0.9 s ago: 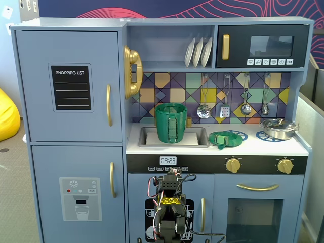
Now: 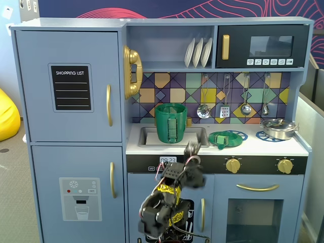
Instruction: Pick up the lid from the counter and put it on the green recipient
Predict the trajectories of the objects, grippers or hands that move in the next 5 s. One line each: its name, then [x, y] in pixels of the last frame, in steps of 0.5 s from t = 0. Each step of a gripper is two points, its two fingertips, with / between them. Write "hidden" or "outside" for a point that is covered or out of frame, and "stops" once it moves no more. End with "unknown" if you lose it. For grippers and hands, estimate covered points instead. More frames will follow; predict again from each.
green plastic lid: [225, 139] [225, 139] [225, 139] [225, 139] [226, 135] [217, 116] [186, 105] [173, 104] [172, 106] stops
black robot gripper: [193, 171]/[201, 172] [201, 160]/[210, 162] [208, 150]/[219, 152] [215, 140]/[227, 141] [217, 136]/[227, 137] [211, 116]/[220, 117] [181, 104]/[190, 104] [171, 102]/[180, 102] [170, 105]/[179, 105] stops

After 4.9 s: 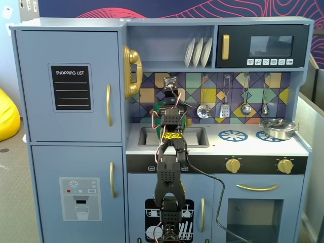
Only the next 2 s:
black robot gripper: [168, 105]/[179, 105] [167, 105]/[181, 105] [167, 117]/[180, 117] [167, 137]/[178, 137] [170, 178]/[176, 178]

